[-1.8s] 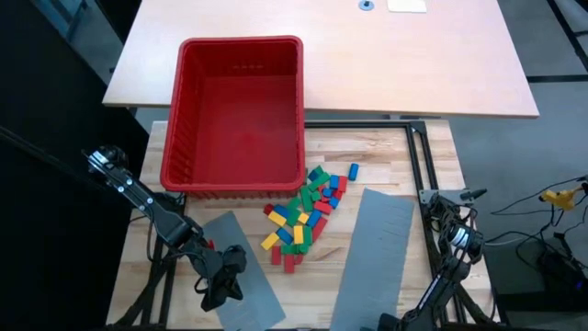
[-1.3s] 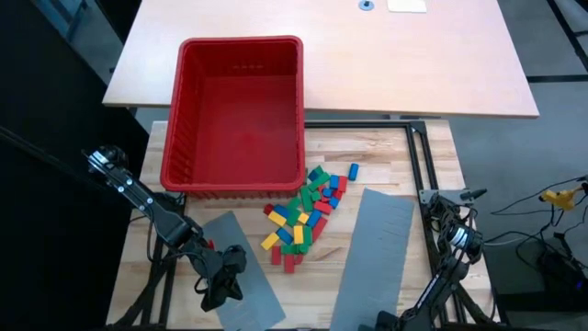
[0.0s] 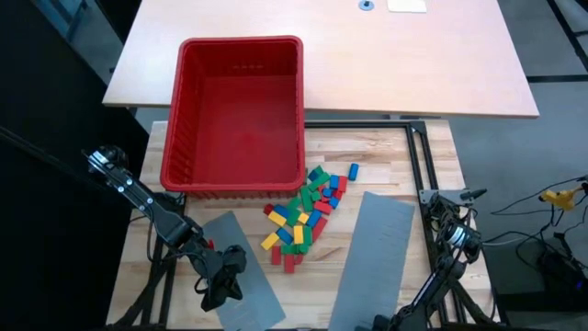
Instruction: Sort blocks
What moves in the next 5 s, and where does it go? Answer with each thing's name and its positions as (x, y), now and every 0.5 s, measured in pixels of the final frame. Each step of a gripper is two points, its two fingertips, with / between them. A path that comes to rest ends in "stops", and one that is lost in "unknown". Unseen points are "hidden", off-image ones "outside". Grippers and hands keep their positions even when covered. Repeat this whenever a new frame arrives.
long gray sheet: (371, 267) (371, 267) (369, 267) (366, 267) (362, 265) stops

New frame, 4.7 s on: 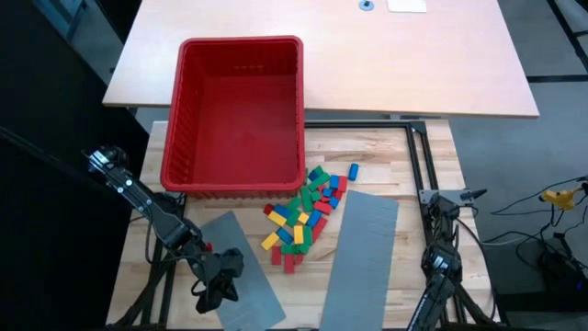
long gray sheet: (359, 264) (359, 264) (359, 264) (359, 264) (359, 265) (364, 262) (367, 261) (367, 261) (369, 261) (371, 260) (374, 259)

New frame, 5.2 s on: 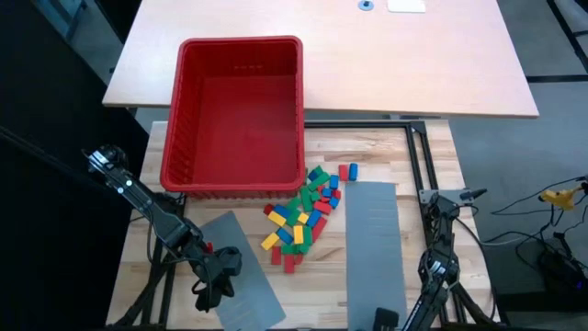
left gripper: (232, 295)/(225, 291) (232, 290)/(225, 287) (232, 287)/(225, 284) stops

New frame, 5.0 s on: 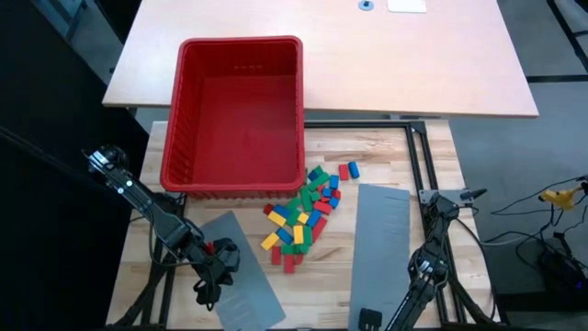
long gray sheet: (381, 260) (382, 258) (382, 257) (382, 258) (383, 263) (384, 268) (384, 268) (384, 268) (383, 268) (382, 268) (351, 262)
left gripper: (232, 283)/(225, 281) (235, 280)/(228, 278) (236, 279)/(229, 277) (237, 277)/(230, 276) (238, 277)/(231, 276) (236, 280)/(229, 279) (242, 291)/(234, 287) (273, 304)/(264, 299) (305, 306)/(297, 302) (313, 301)/(306, 297) (314, 297)/(307, 294)

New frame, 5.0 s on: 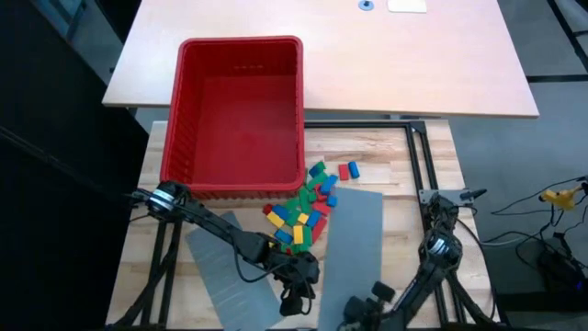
green cube block: (321, 166) (324, 153) stops
blue cube block: (314, 172) (310, 157) stops
right gripper: (347, 324)/(353, 328) (366, 323)/(371, 328) (381, 326)/(386, 329) (381, 326)/(387, 329) (378, 326)/(384, 329) (372, 326)/(377, 329) (369, 325)/(375, 329) (369, 325)/(375, 329) outside outside outside

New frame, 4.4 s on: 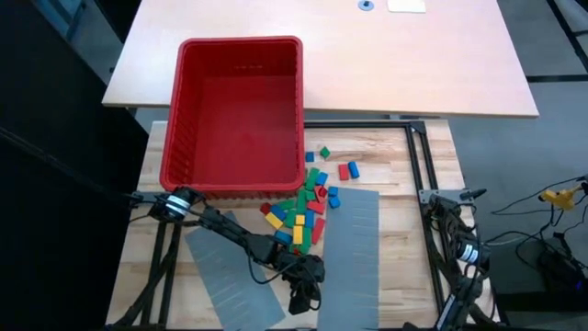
long gray sheet: (350, 261) (348, 260) (345, 260) (343, 259) (342, 252) (337, 237) (334, 236) (332, 233) (330, 230) (325, 225) (318, 220)
blue cylinder block: (354, 170) (354, 170) (354, 170) (354, 170) (356, 162) (365, 133) stops
red block: (344, 172) (344, 172) (344, 172) (344, 172) (345, 164) (349, 138) stops
green cube block: (324, 153) (324, 153) (324, 153) (324, 153) (325, 149) (329, 133) stops
blue cube block: (310, 157) (310, 157) (310, 157) (309, 157) (309, 151) (308, 134) stops
blue block: (322, 178) (322, 177) (322, 176) (321, 174) (323, 163) (337, 136) stops
pile of colored blocks: (299, 221) (296, 220) (294, 219) (292, 218) (291, 217) (288, 216) stops
right gripper: outside outside outside (368, 325)/(374, 329) (359, 319)/(364, 325) (335, 307)/(339, 313) (331, 305)/(335, 310) (328, 302)/(333, 308) (327, 300)/(331, 306) (323, 296)/(327, 302) (319, 292)/(323, 298)

